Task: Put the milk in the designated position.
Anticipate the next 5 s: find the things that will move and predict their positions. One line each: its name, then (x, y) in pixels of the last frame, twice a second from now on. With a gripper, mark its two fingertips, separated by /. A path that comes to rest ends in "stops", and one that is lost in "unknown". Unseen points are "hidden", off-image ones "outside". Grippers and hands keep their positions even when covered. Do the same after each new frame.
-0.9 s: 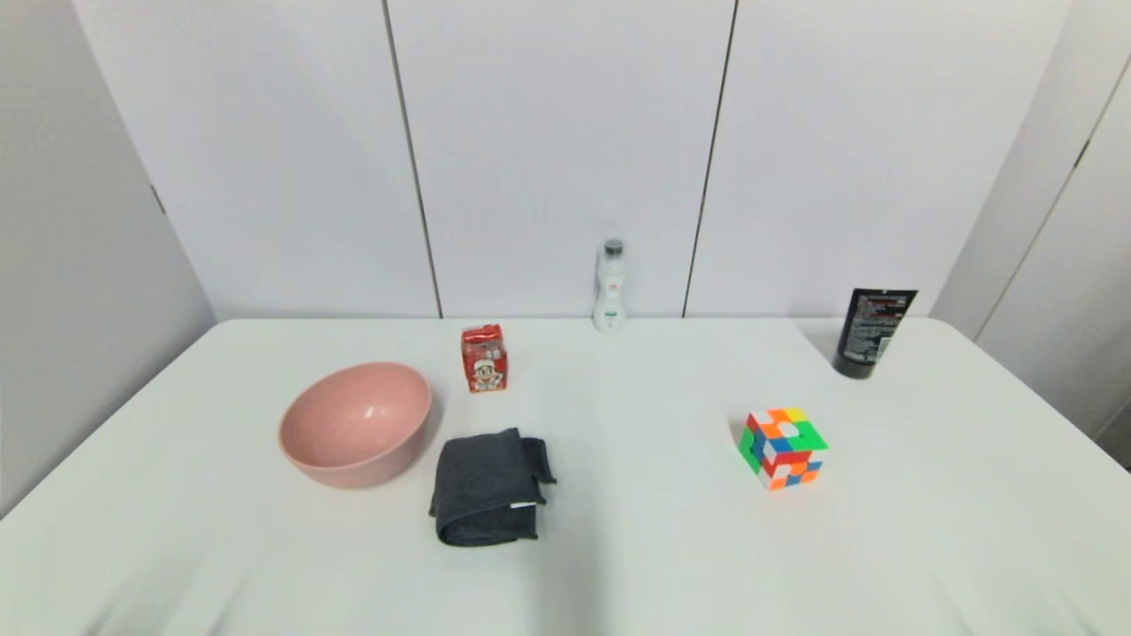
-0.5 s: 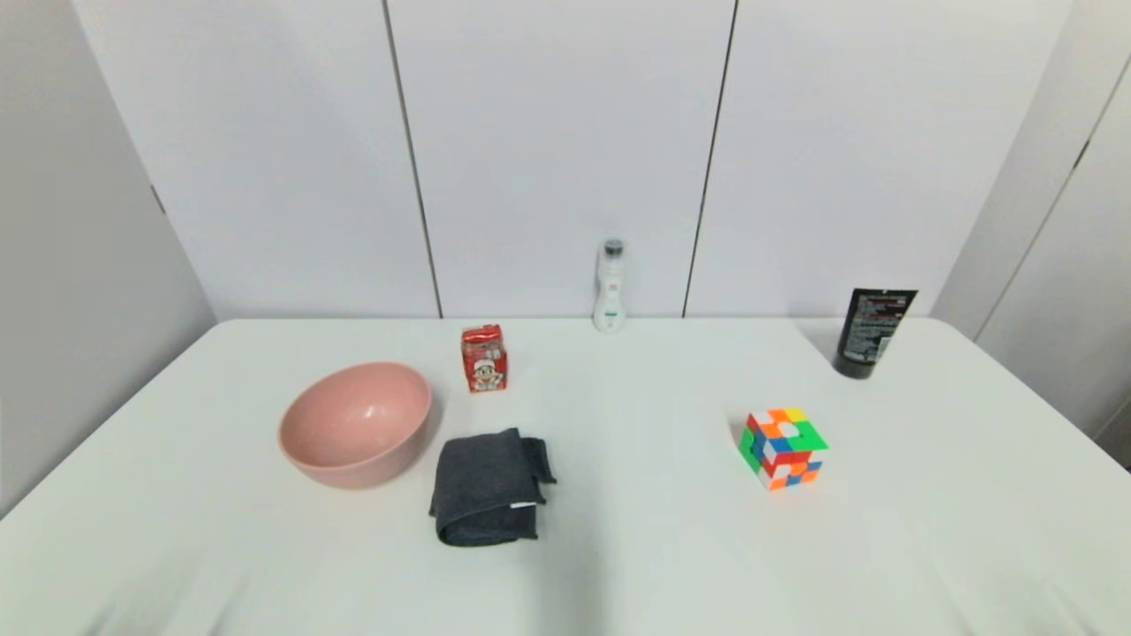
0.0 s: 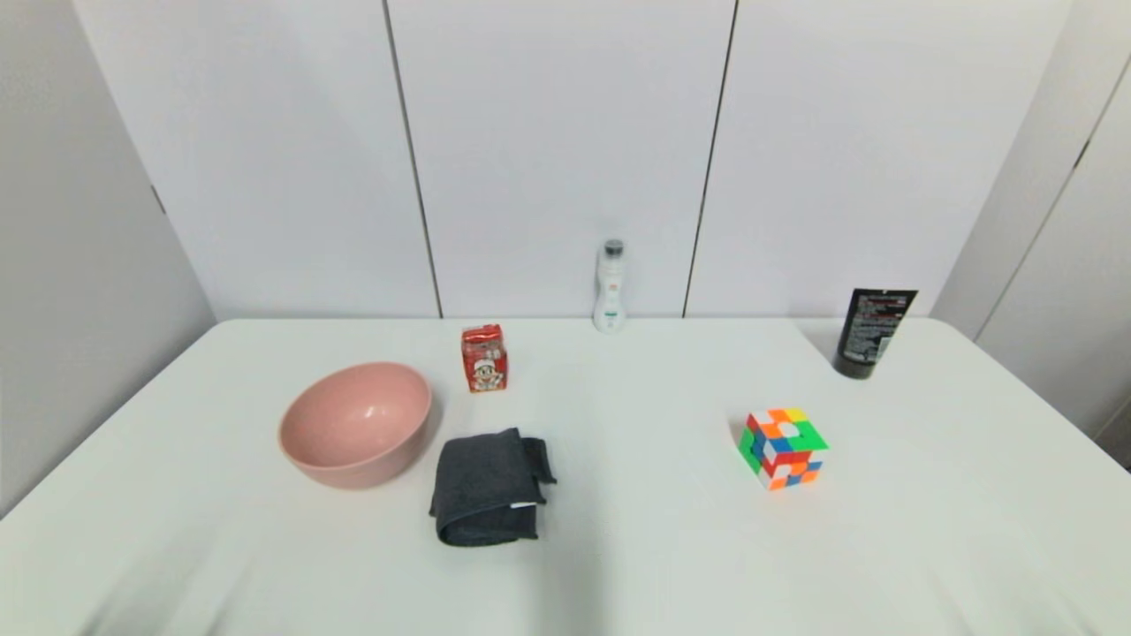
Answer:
red milk carton: (484, 359) (484, 359) (484, 359) (484, 359) (483, 357) (481, 354) (479, 346) (468, 308) (409, 301) (310, 379) (224, 489)
left gripper: outside (156, 458)/(34, 390) (351, 368)/(287, 300) (474, 339)/(434, 285) (489, 346)/(455, 297) (497, 356)/(468, 310) (497, 351)/(475, 315) (487, 310)/(468, 284) (433, 306)/(411, 275) (339, 389)/(317, 354) (258, 505)/(235, 463)

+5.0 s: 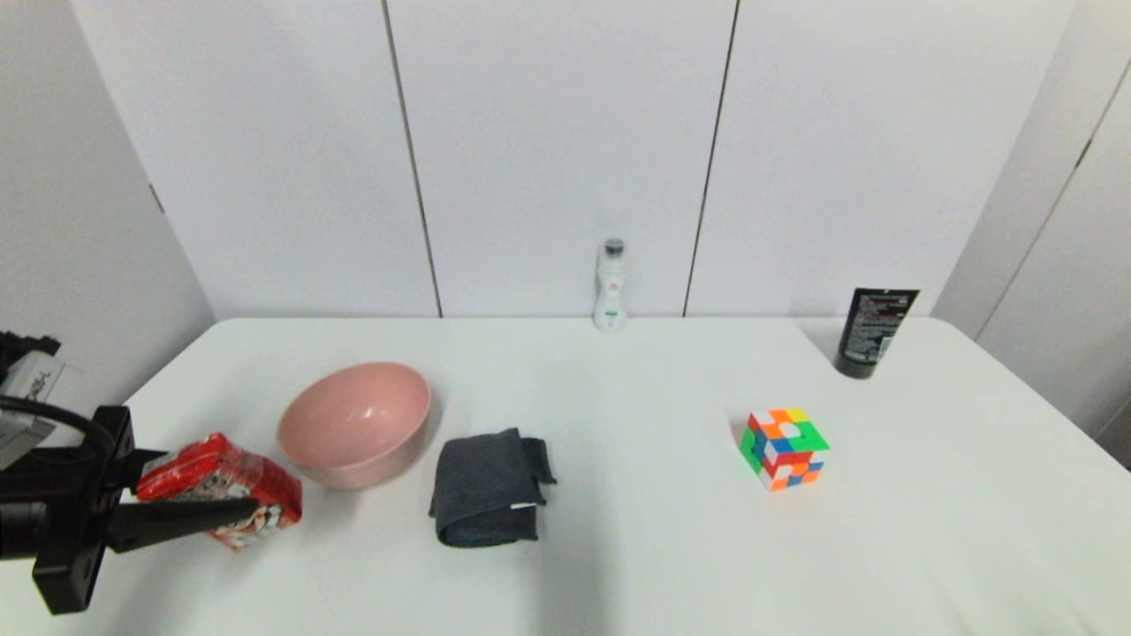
red milk carton: (224, 489) (217, 564) (228, 556) (265, 533) (281, 536) (285, 546) stops
left gripper: (258, 505)/(235, 463) (246, 580)/(226, 534) (256, 569)/(242, 525) (291, 545)/(277, 504) (305, 549)/(307, 495) (300, 547)/(302, 480) (284, 524)/(260, 449) (268, 501)/(219, 418) (170, 501)/(51, 436) outside outside

